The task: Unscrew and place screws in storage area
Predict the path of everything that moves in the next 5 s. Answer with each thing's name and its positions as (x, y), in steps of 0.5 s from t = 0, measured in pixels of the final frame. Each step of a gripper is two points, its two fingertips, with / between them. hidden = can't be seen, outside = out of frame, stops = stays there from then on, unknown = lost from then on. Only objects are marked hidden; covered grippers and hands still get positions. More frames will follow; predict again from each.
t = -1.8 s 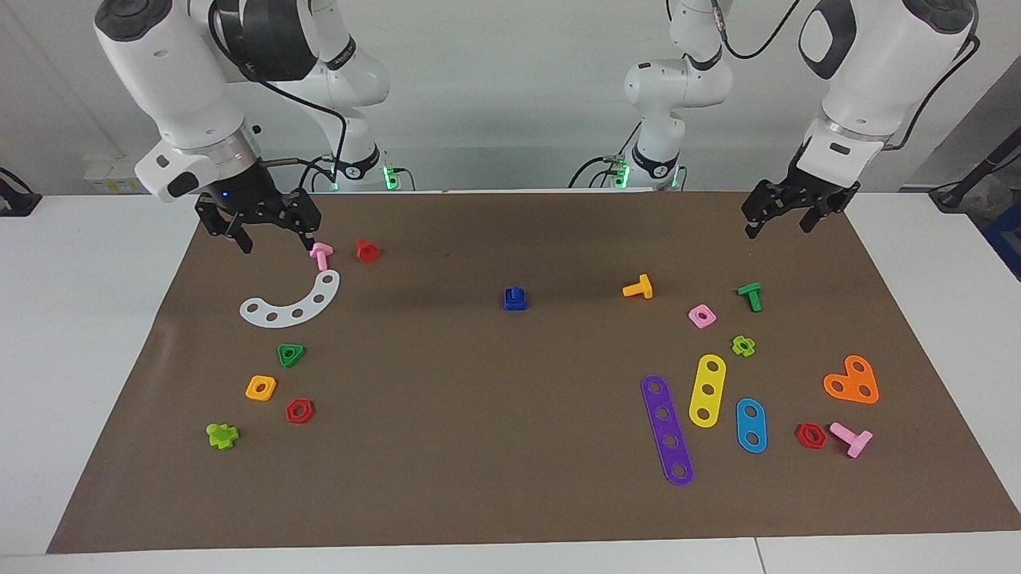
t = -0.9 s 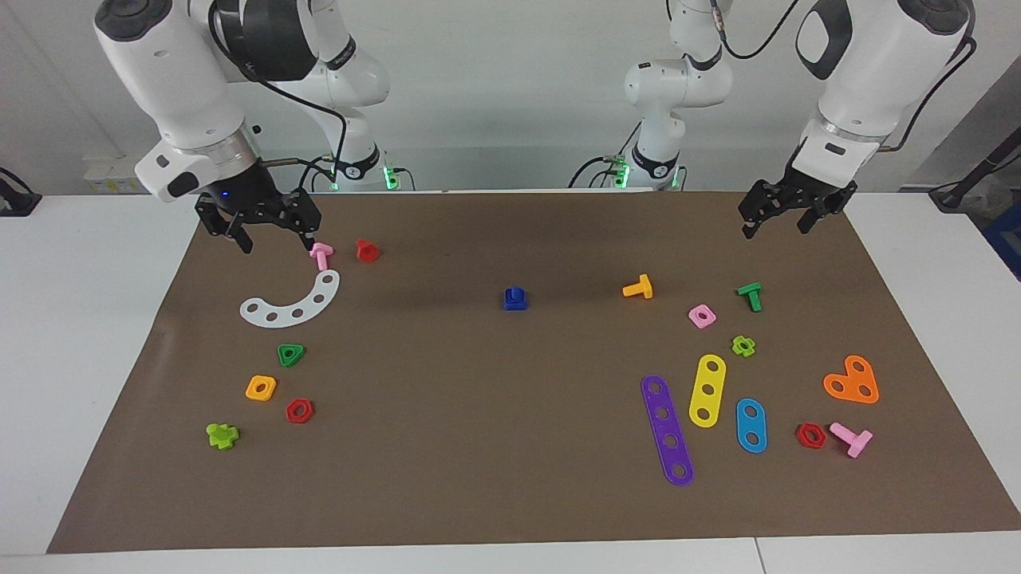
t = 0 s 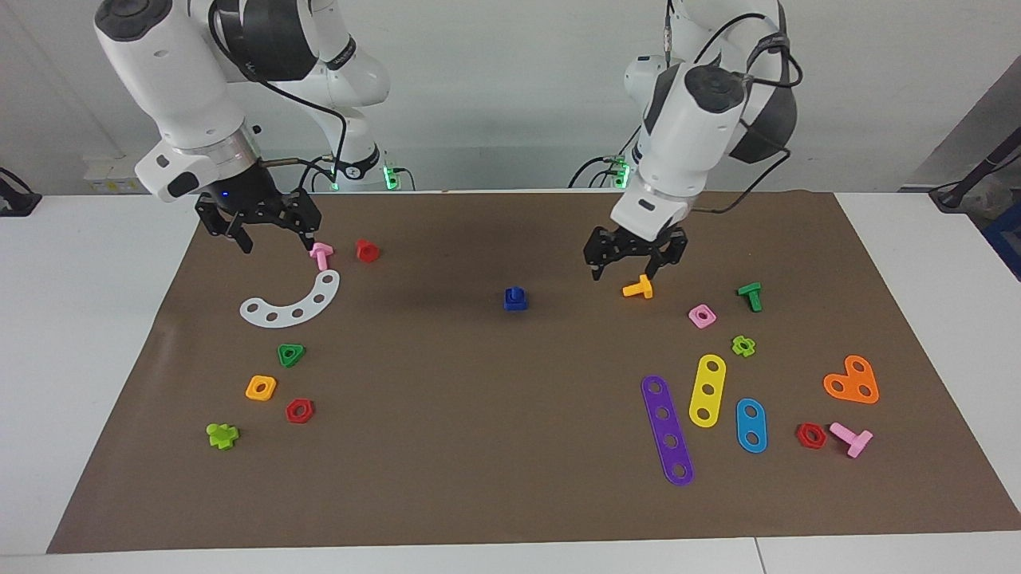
blue square nut: (515, 297) (515, 297) (515, 297) (515, 297) (515, 297) (515, 296) (516, 293) (527, 295) (583, 319) (658, 344) (663, 347)
robot's left gripper: (598, 277)/(647, 276) (529, 294)/(576, 298) (499, 307)/(540, 312) (495, 301)/(532, 306) (500, 300)/(528, 304) (505, 301)/(525, 304) (507, 301)/(527, 303) (506, 293)/(527, 296) (575, 326)/(598, 326) (654, 347)/(676, 348) (656, 346)/(676, 347)
robot's right gripper: (251, 248)/(308, 246) (251, 248)/(308, 246) (251, 248)/(308, 246) (251, 248)/(308, 246) (252, 247)/(309, 245) (252, 247)/(309, 245) (252, 247)/(309, 245) (251, 247)/(309, 245) (255, 247)/(312, 244) (313, 250)/(367, 248) (408, 254)/(457, 255)

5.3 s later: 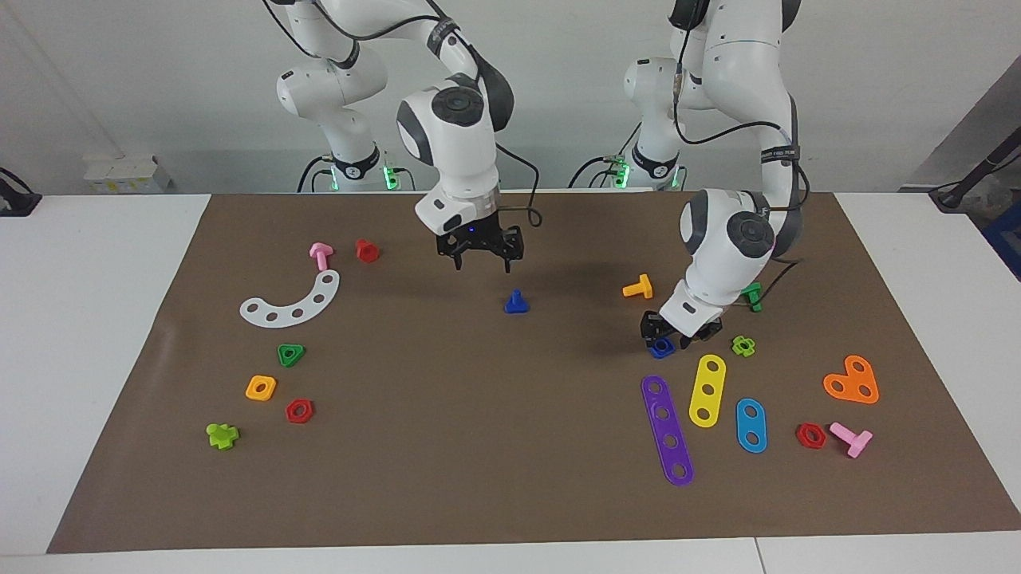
blue triangular-head screw: (515, 301) (515, 301) (515, 301) (515, 301) (515, 301) (496, 313) (433, 340) (375, 358) (350, 365) stops
robot's left gripper: (652, 344)/(683, 345) (695, 344)/(738, 342) (743, 308)/(790, 303) (761, 273)/(812, 269) (765, 248)/(818, 244) (758, 247)/(810, 244) (763, 249)/(815, 245) (766, 247)/(818, 244) (768, 247)/(820, 244) (768, 247)/(821, 243) (772, 233)/(825, 229)
robot's right gripper: (462, 267)/(507, 270) (491, 281)/(533, 282) (493, 289)/(529, 288) (502, 295)/(532, 293) (504, 297)/(528, 296) (505, 304)/(513, 303) (422, 338)/(432, 338) (363, 354)/(372, 354) (341, 359)/(351, 359) (317, 350)/(360, 349) (298, 303)/(349, 303)

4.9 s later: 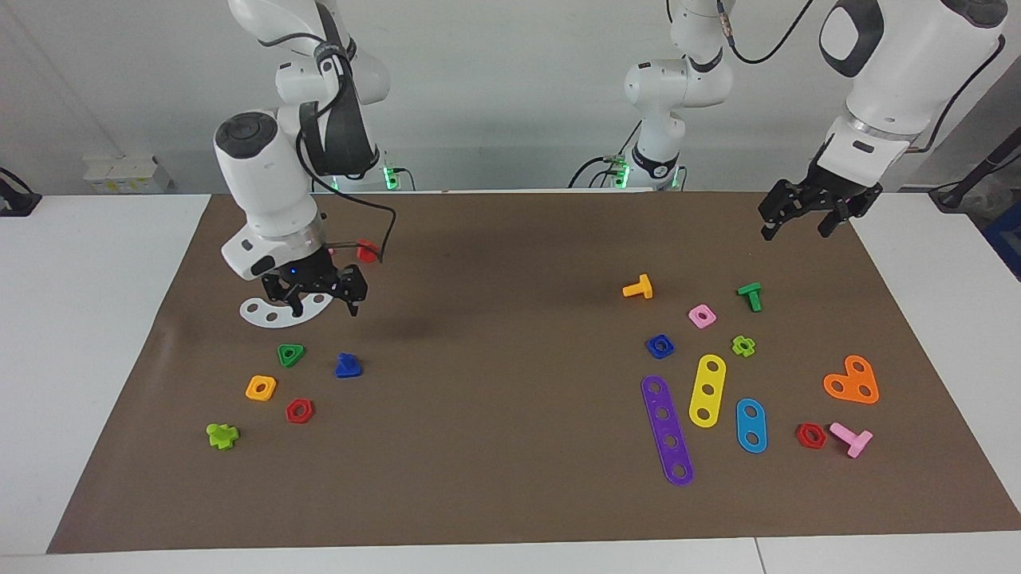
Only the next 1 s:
robot's right gripper: (302, 312)/(353, 312) (268, 252)/(325, 253) (265, 236)/(322, 238)

